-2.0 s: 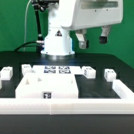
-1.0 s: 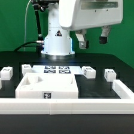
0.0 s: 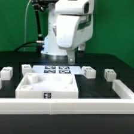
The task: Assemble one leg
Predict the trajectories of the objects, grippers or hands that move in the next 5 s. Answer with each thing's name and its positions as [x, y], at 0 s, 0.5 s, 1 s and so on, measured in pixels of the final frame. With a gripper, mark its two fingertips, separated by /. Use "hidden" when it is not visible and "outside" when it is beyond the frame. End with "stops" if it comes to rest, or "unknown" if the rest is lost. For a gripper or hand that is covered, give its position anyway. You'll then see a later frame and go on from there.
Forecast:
white square tabletop: [48, 86] [48, 86] [48, 86] [48, 86] [48, 86] [48, 86] [51, 86] [54, 86] [57, 86] [67, 87] [80, 89]
gripper: [73, 63]/[79, 57] [61, 67]/[63, 61] [60, 69]/[62, 63] [54, 74]/[56, 68] [53, 82]/[54, 75] [52, 81]/[53, 77] [52, 79]/[52, 79] [52, 79]/[52, 79] [58, 80]/[58, 80] [59, 80]/[59, 80] [78, 83]/[77, 82]

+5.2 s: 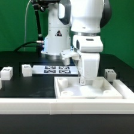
white square tabletop: [85, 90] [91, 90] stops
gripper: [83, 84]/[82, 83] [88, 85]/[88, 84] [89, 87]/[87, 82] [89, 88]/[86, 81] [92, 80]/[89, 74] [93, 73]/[92, 68] [89, 74]/[96, 70] [94, 73]/[109, 70] [102, 72]/[121, 71] [101, 73]/[120, 72] [100, 71]/[119, 71]

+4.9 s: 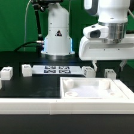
white table leg with tags: [110, 75] [110, 75] [110, 75] [110, 75] [109, 75] [108, 74] [108, 70] [108, 56] [109, 50] [111, 46] [113, 52]
gripper: [99, 72]/[118, 71] [103, 68]/[122, 68] [102, 72]/[120, 72] [99, 76]/[117, 76] [102, 76]/[115, 76] [105, 76]/[112, 76] [103, 66]/[112, 66] [104, 53]/[113, 53] [105, 51]/[115, 51] [108, 42]/[118, 41] [105, 51]/[115, 51]

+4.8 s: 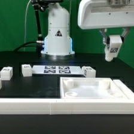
white table leg with tags: [113, 48] [112, 58] [113, 60] [116, 64] [118, 73] [118, 80] [118, 81] stops
gripper: [109, 44]/[119, 43] [107, 52]/[118, 51] [108, 53]/[118, 52] [111, 58]/[122, 57] [112, 69]/[123, 68] [112, 74]/[123, 73] [113, 74]/[123, 73] [106, 75]/[129, 73] [106, 73]/[129, 71] [107, 71]/[131, 69] [104, 72]/[128, 69]

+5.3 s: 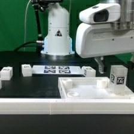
white square tabletop: [91, 90] [91, 90] [92, 90] [93, 90] stops
gripper: [105, 72]/[129, 69] [112, 72]/[123, 70] [113, 71]/[125, 71] [116, 71]/[127, 73] [118, 71]/[128, 73] [110, 70]/outside [109, 73]/outside [108, 75]/[131, 73] [114, 75]/[125, 74] [115, 74]/[126, 74] [115, 75]/[127, 76]

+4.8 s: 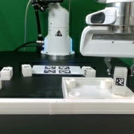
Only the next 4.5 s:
gripper: [115, 74]/[127, 75] [116, 74]/[126, 76] [117, 74]/[125, 77] [111, 73]/[129, 78] [109, 73]/outside [109, 75]/outside [111, 77]/[131, 75] [116, 76]/[127, 76] [115, 76]/[127, 77] [115, 75]/[125, 78]

